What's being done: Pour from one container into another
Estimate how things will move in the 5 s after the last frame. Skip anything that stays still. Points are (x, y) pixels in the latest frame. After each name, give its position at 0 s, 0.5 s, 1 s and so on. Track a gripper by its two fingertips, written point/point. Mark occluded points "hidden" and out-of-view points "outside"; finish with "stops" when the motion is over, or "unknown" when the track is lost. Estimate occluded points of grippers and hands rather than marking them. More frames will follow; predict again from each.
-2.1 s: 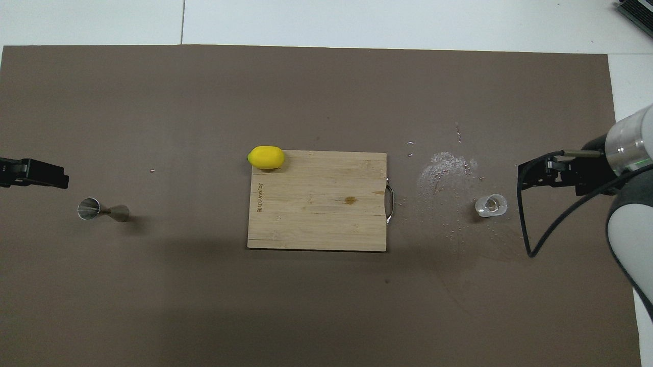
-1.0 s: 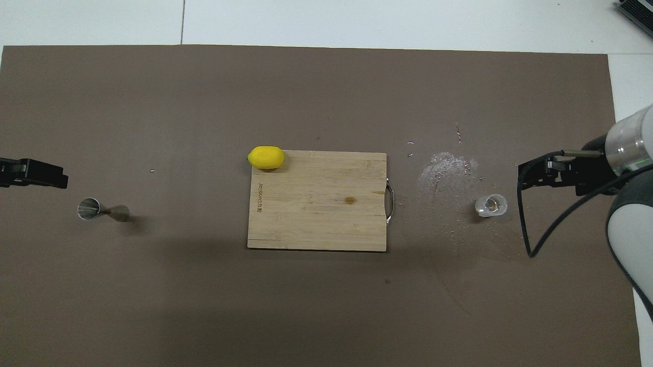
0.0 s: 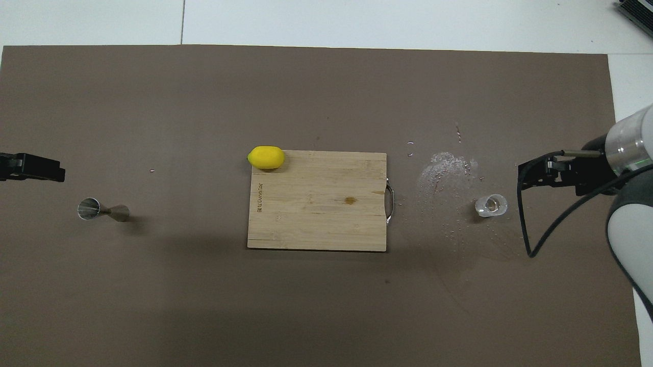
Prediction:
robot's left gripper: (58, 174)/(3, 174) (71, 185)/(17, 183) (61, 198)/(15, 191) (44, 200)/(23, 185) (24, 202)/(25, 178) (41, 225)/(52, 190) (76, 232)/(84, 194) (84, 224)/(85, 185) (92, 230)/(93, 192) (95, 227)/(96, 195) (99, 221)/(99, 200)

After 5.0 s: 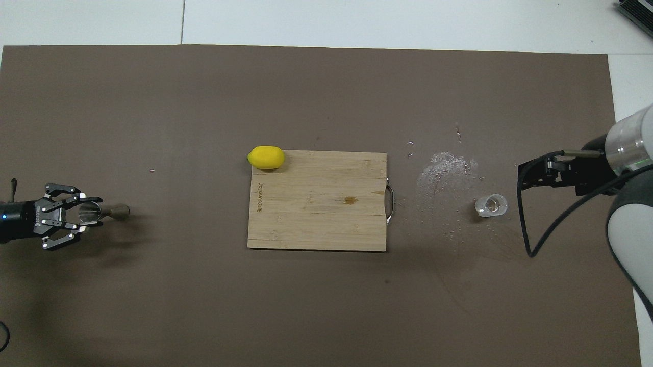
metal jigger: (103, 212) (113, 208) (155, 199) (217, 191) (292, 181) (320, 186) (344, 191) stops
robot's left gripper: (99, 221)/(99, 200) (108, 219)/(108, 197) (152, 206)/(156, 184) (221, 199)/(224, 177) (300, 185)/(298, 165) (348, 189)/(341, 170) (356, 196)/(349, 176) (358, 199)/(350, 178) (346, 206)/(330, 170) (312, 216)/(299, 181) (260, 228)/(255, 191)
robot's right gripper: (576, 189)/(522, 184) (576, 189)/(522, 184) (576, 189)/(522, 184) (576, 189)/(522, 184) (576, 189)/(522, 184) (576, 189)/(522, 184) (576, 189)/(522, 184) (576, 189)/(522, 184) (576, 189)/(522, 184) (578, 189)/(524, 184) (585, 187)/(533, 173)

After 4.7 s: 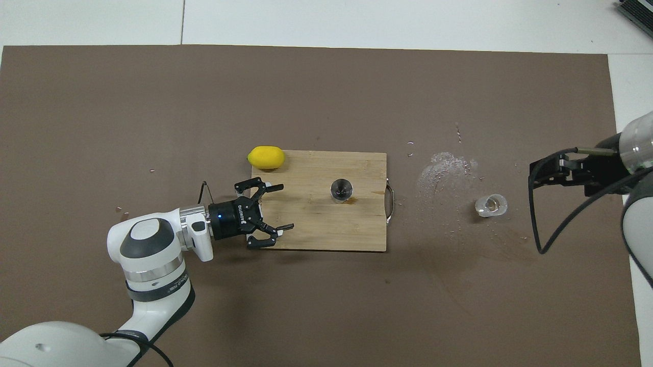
small clear glass: (491, 206) (491, 206) (491, 206) (491, 206) (491, 206) (491, 206) (491, 206) (491, 206) (491, 206) (491, 205) (482, 194)
robot's left gripper: (291, 222)/(281, 186) (220, 241)/(220, 202) (124, 256)/(135, 216) (54, 240)/(73, 198) (35, 247)/(42, 202) (81, 245)/(64, 202) (63, 225)/(29, 196) (70, 214)/(20, 210) (86, 213)/(37, 207) (53, 208)/(1, 210) (30, 198)/outside
robot's right gripper: (585, 190)/(532, 183) (584, 191)/(534, 168) (563, 192)/(537, 151) (542, 197)/(529, 157) (527, 202)/(521, 165) (516, 215)/(512, 180) (503, 223)/(501, 189) (495, 224)/(494, 191) (491, 220)/(491, 190) (485, 214)/(485, 194) (481, 205)/(481, 186)

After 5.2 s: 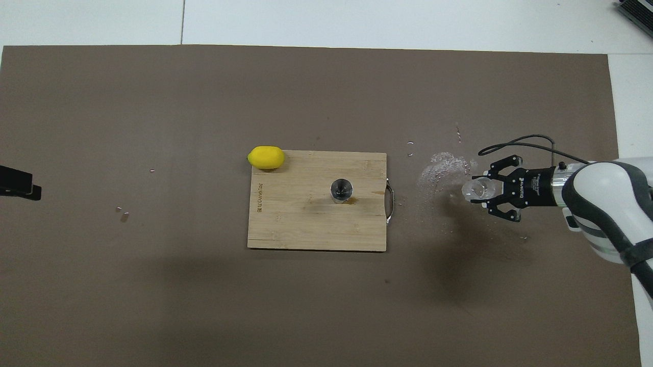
small clear glass: (477, 190) (451, 172) (402, 166) (367, 167) hidden hidden hidden hidden hidden hidden hidden
robot's left gripper: (33, 193)/outside (37, 187)/outside (50, 172)/outside (54, 171)/outside stops
robot's right gripper: (471, 200)/(472, 180) (444, 185)/(445, 164) (400, 181)/(401, 159) (369, 180)/(369, 157) (366, 185)/(363, 163) (365, 188)/(360, 166) (371, 190)/(364, 169) (371, 191)/(364, 170) (371, 191)/(364, 170) (363, 194)/(357, 173) (364, 194)/(360, 172)

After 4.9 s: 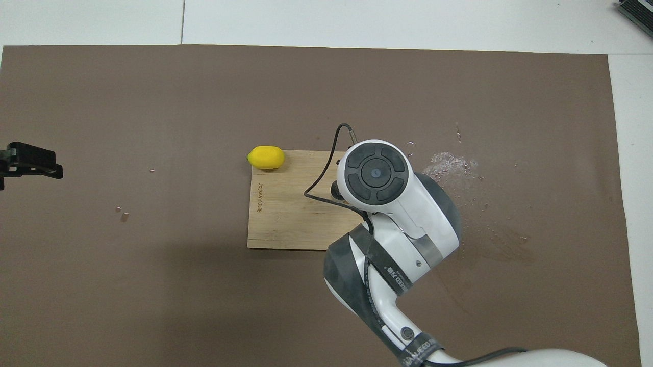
small clear glass: hidden (377, 180) (403, 175) (460, 186) (496, 195) (507, 201) (507, 201) (507, 201) hidden hidden (507, 201)
robot's left gripper: (55, 171)/outside (56, 171)/(0, 183) (56, 171)/(1, 183) (56, 171)/(1, 183) (61, 171)/(6, 182) (64, 171)/(9, 181) (68, 171)/(13, 181) stops
robot's right gripper: (363, 194)/(358, 173) (378, 191)/(375, 170) (403, 189)/(401, 169) (459, 197)/(456, 177) (495, 205)/(492, 186) (504, 211)/(500, 191) (510, 212)/(503, 177) (491, 212)/(472, 179) (496, 208)/(459, 197) (510, 179)/(466, 174) (558, 162)/(505, 154)

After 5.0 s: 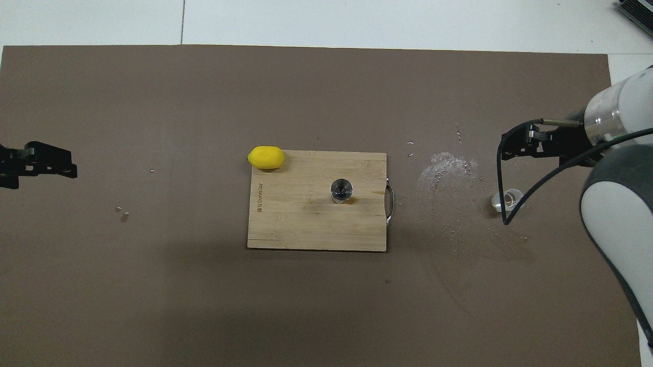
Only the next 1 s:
robot's right gripper: (559, 162)/(506, 154) (569, 181)/(514, 174) (566, 189)/(511, 183)

